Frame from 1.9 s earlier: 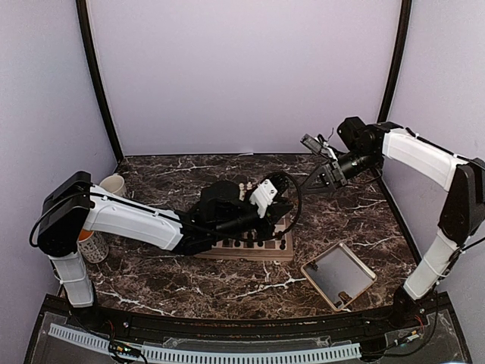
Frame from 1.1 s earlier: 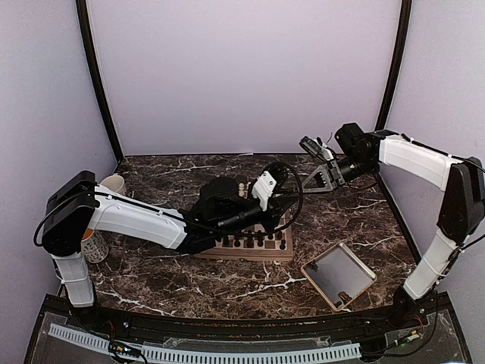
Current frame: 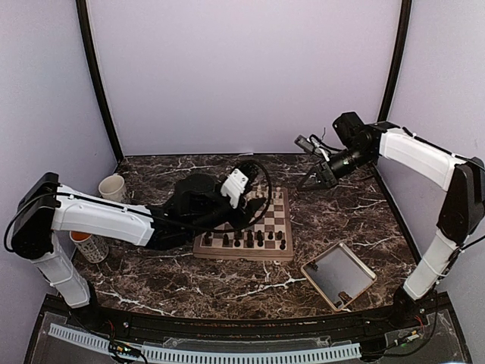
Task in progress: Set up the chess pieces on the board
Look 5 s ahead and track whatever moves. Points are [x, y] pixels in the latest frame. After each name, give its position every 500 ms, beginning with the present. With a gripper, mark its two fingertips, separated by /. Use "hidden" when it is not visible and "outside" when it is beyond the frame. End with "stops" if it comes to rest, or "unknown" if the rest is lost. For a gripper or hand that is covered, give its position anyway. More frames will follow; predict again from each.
dark chess piece: [297, 190] [271, 227] [271, 239] stops
robot's left gripper: [250, 187]/[263, 199] [203, 175]/[218, 180] [200, 174]/[215, 179] [201, 175]/[216, 180] [202, 176]/[216, 181] [202, 176]/[217, 181] [207, 182]/[221, 188] [213, 186]/[227, 192] [215, 186]/[228, 193] stops
robot's right gripper: [298, 189]/[298, 188] [270, 224]/[271, 221] [268, 241]/[269, 238] [269, 244]/[269, 241] [268, 244]/[269, 239] [270, 245]/[271, 237] [301, 227]/[303, 217] [339, 276]/[338, 264] [346, 294]/[344, 281] [347, 302]/[345, 289] [357, 293]/[355, 280]

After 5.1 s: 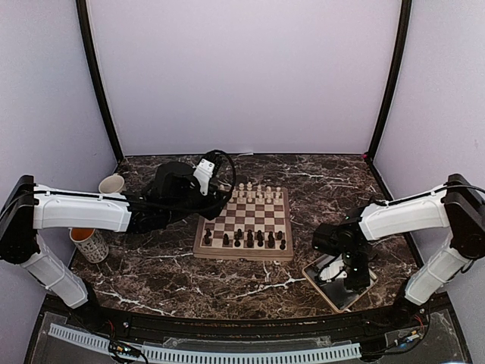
dark brown chess knight: hidden hidden hidden [361, 283] [361, 283] [361, 283] hidden [342, 269] [342, 272] [327, 256] [291, 221]
robot's left gripper: [217, 188]/[230, 195] [218, 190]/[231, 197] [218, 190]/[231, 197] [217, 190]/[231, 197] [218, 191]/[231, 197] [219, 191]/[232, 198] [218, 191]/[232, 197] [218, 191]/[232, 197] [218, 191]/[232, 197] [220, 192]/[233, 199] [250, 201]/[260, 204]
robot's right gripper: [357, 290]/[356, 277] [360, 289]/[360, 273] [360, 286]/[361, 278] [339, 277]/[340, 266] [357, 286]/[358, 272] [364, 286]/[365, 276] [363, 279]/[363, 273] [342, 270]/[343, 262] [342, 272]/[344, 264] [331, 261]/[332, 256] [288, 219]/[289, 216]

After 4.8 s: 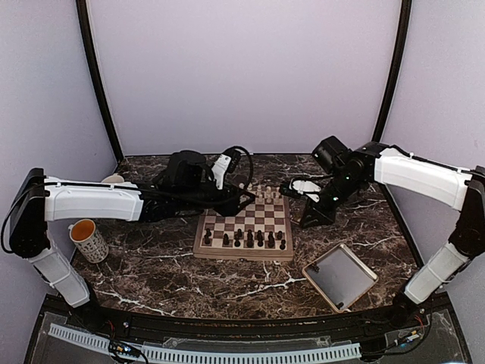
dark brown chess knight: [301, 225] [280, 216] [277, 214] [276, 213] [276, 212] [265, 209] [235, 213] [217, 229] [216, 240] stops
robot's left gripper: [243, 193]/[254, 198] [258, 205]/[265, 204] [267, 211]/[271, 208] [271, 210]/[272, 209] [272, 209]/[273, 208] [266, 207]/[266, 206] [230, 201]/[231, 201] [211, 227]/[212, 228] [217, 238]/[219, 240] stops
robot's right gripper: [301, 226]/[302, 222] [280, 217]/[281, 214] [278, 217]/[279, 214] [276, 218]/[277, 215] [277, 217]/[278, 214] [283, 214]/[285, 207] [320, 225]/[324, 217] [325, 230]/[331, 220] stops

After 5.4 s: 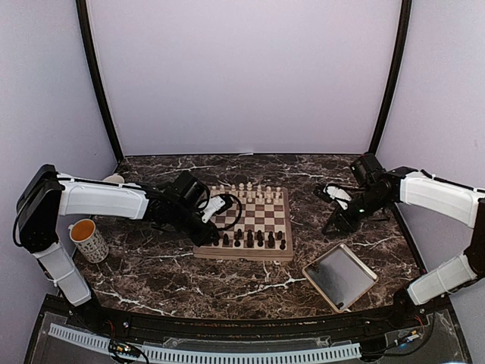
robot's left gripper: [215, 235]/[219, 239] [220, 197]/[226, 203] [236, 192]/[243, 199] [237, 194]/[245, 200] [238, 195]/[245, 201] [238, 197]/[245, 202] [238, 198]/[245, 204] [237, 201]/[244, 206] [236, 202]/[243, 207] [236, 202]/[243, 208] [236, 211]/[242, 216]
robot's right gripper: [323, 232]/[329, 222] [329, 197]/[344, 176] [337, 241]/[342, 224] [330, 266]/[331, 253] [318, 266]/[320, 257] [313, 265]/[317, 252] [319, 262]/[323, 248] [322, 263]/[325, 254] [320, 268]/[323, 259] [321, 262]/[323, 257] [325, 263]/[326, 259]

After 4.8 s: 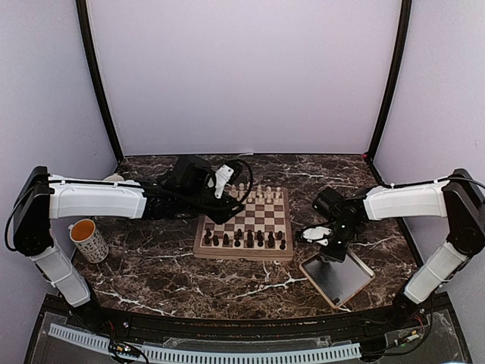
dark chess pawn: [319, 262] [321, 264] [320, 264] [320, 262] [316, 256] [303, 251] [304, 248] [304, 245] [298, 228] [287, 200] [286, 193]
robot's left gripper: [236, 203]/[243, 209] [240, 218]/[245, 225] [241, 217]/[247, 225] [243, 216]/[249, 224] [269, 237]/[270, 252] [288, 243]/[288, 258] [294, 240]/[294, 253] [293, 242]/[293, 250] [285, 225]/[287, 230] [283, 199]/[286, 202] [283, 193]/[287, 195]
robot's right gripper: [325, 260]/[326, 256] [325, 262]/[326, 257] [322, 262]/[324, 256] [321, 261]/[322, 258] [315, 252]/[315, 250] [299, 253]/[300, 251] [297, 253]/[297, 251] [296, 253]/[296, 251] [305, 223]/[306, 219] [295, 194]/[297, 188] [283, 191]/[284, 188]

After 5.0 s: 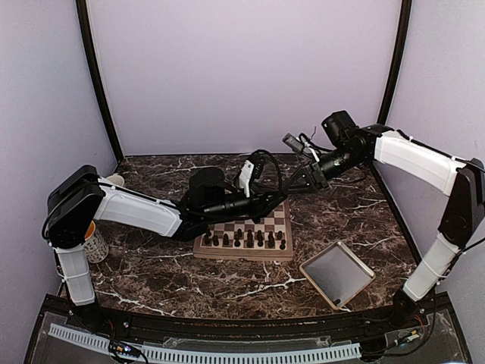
dark chess pawn: [286, 193] [285, 191] [275, 187] [251, 197] [233, 221] [230, 226] [228, 233] stops
robot's left gripper: [283, 193]/[287, 196] [284, 192]/[287, 195] [270, 198]/[278, 204] [213, 181]/[225, 187] [188, 187]/[202, 192] [189, 189]/[202, 194] [190, 190]/[203, 195] [190, 190]/[203, 196] [189, 192]/[203, 197] [194, 189]/[208, 195] [215, 187]/[228, 195]
robot's right gripper: [283, 191]/[284, 188] [280, 189]/[281, 187] [277, 182]/[278, 180] [249, 190]/[250, 187] [235, 221]/[236, 218] [231, 227]/[233, 224] [229, 233]/[230, 230] [228, 237]/[230, 231] [227, 233]/[230, 226] [251, 196]/[254, 187] [314, 233]/[316, 224]

